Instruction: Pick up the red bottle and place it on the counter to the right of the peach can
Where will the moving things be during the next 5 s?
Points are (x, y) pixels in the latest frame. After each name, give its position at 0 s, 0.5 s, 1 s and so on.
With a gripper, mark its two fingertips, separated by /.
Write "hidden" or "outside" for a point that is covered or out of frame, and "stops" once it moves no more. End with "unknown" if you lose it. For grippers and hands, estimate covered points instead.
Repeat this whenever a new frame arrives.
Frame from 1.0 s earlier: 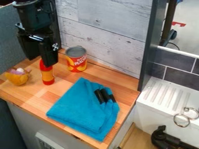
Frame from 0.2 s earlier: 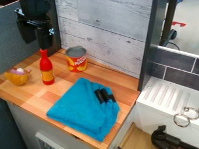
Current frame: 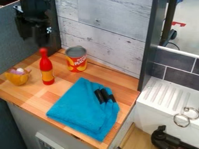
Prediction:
red bottle with yellow label: (46, 68) (46, 68) (46, 68) (46, 68) (45, 68) (67, 56) (91, 50) (94, 53) (96, 57) (99, 61) (101, 62)
black robot gripper: (26, 38)/(43, 45) (28, 41)/(43, 48) (31, 47)/(46, 54) (34, 51)/(45, 55) (36, 54)/(45, 56) (58, 41)/(66, 44) (85, 35)/(91, 37) (87, 39)/(94, 41) (90, 43)/(97, 45) (93, 48)/(100, 51) (95, 49)/(104, 53)

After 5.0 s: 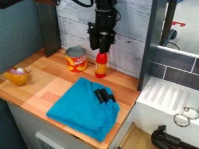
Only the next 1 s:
black robot gripper: (95, 49)/(104, 53) (93, 46)/(107, 53) (67, 44)/(83, 50)

